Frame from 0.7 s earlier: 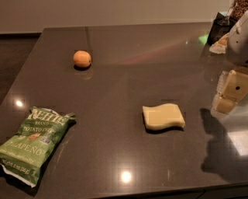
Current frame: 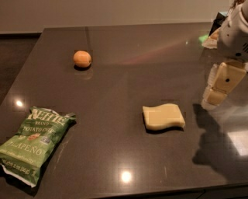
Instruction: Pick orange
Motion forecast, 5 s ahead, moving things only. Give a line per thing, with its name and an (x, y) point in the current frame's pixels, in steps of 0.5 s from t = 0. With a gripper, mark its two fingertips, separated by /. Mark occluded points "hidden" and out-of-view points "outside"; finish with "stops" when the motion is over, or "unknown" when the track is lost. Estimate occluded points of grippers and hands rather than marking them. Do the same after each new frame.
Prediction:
robot gripper: (206, 107)/(203, 45) (184, 94)/(189, 41) (162, 82)/(174, 36) (142, 73)/(159, 34) (126, 71)/(143, 35) (111, 69)/(128, 36) (98, 69)/(116, 37) (80, 72)/(98, 40) (79, 71)/(96, 41) (78, 70)/(94, 41) (78, 67)/(91, 44)

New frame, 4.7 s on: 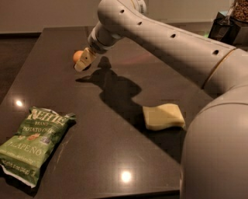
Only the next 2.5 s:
orange: (82, 59) (83, 58) (84, 56) (84, 54) (82, 49) (76, 37)
robot gripper: (77, 70)/(93, 41) (78, 66)/(91, 45) (80, 63)/(88, 48) (81, 60)/(86, 50) (79, 55)/(84, 45) (73, 44)/(79, 34)

